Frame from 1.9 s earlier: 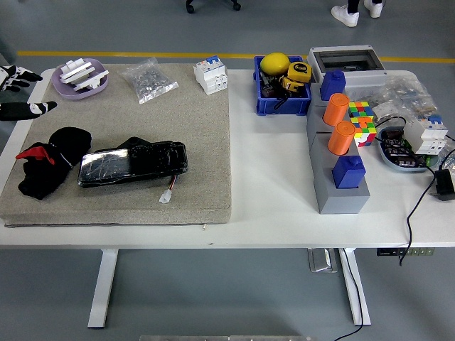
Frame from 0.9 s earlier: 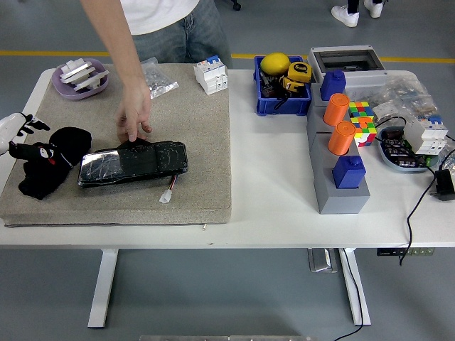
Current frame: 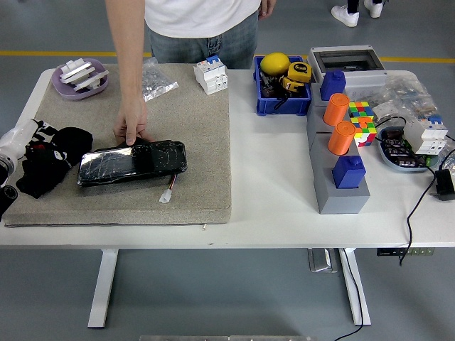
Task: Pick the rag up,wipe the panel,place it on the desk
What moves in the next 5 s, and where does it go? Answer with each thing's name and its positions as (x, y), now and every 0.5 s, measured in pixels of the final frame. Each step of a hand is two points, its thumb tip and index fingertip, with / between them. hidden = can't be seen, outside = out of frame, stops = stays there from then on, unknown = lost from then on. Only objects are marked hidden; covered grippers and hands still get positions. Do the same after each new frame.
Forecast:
black rag with red trim: (53, 161) (52, 161) (51, 161) (50, 146) (61, 153) (87, 161) (122, 161) (154, 164) (153, 163) (126, 159) (95, 158)
white and black robot hand: (70, 160)/(61, 136) (67, 163)/(58, 140) (66, 163)/(56, 141) (65, 149)/(55, 126) (76, 156)/(64, 132) (100, 164)/(90, 140) (136, 166)/(128, 141) (170, 170)/(164, 144) (168, 169)/(162, 143) (141, 165)/(133, 139) (109, 163)/(99, 138)

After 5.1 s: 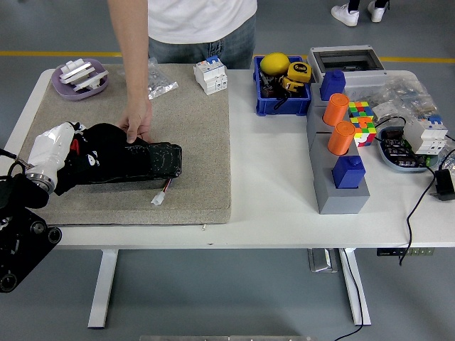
black rag with red trim: (89, 158) (73, 159) (111, 160) (147, 163) (149, 162) (123, 160) (96, 158) (94, 158) (132, 161) (164, 163) (157, 162)
white and black robot hand: (102, 163)/(92, 138) (85, 163)/(74, 138) (125, 165)/(116, 140) (161, 169)/(155, 143) (164, 169)/(157, 143) (138, 166)/(129, 140) (110, 164)/(100, 138) (107, 164)/(97, 138) (148, 167)/(140, 141) (180, 171)/(174, 145) (172, 169)/(165, 143)

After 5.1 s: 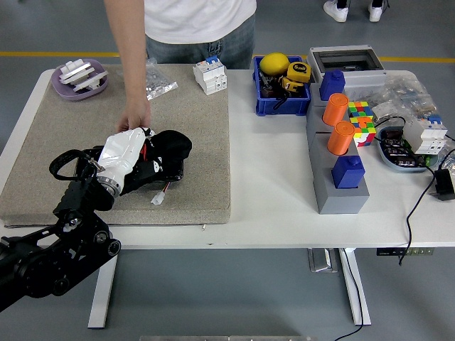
black rag with red trim: (152, 161) (109, 157) (73, 158) (49, 154) (41, 161) (39, 172) stops
white and black robot hand: (167, 168)/(160, 142) (124, 162)/(113, 136) (87, 162)/(74, 137) (62, 158)/(48, 134) (56, 164)/(41, 139) (54, 174)/(41, 150) (56, 172)/(42, 149) (59, 172)/(44, 147) (61, 166)/(44, 139) (64, 152)/(43, 125) (72, 120)/(49, 101)
human hand: (131, 143)/(149, 140) (130, 142)/(149, 140) (130, 142)/(149, 140) (130, 87)/(139, 90) (129, 5)/(124, 14) outside outside outside outside outside outside

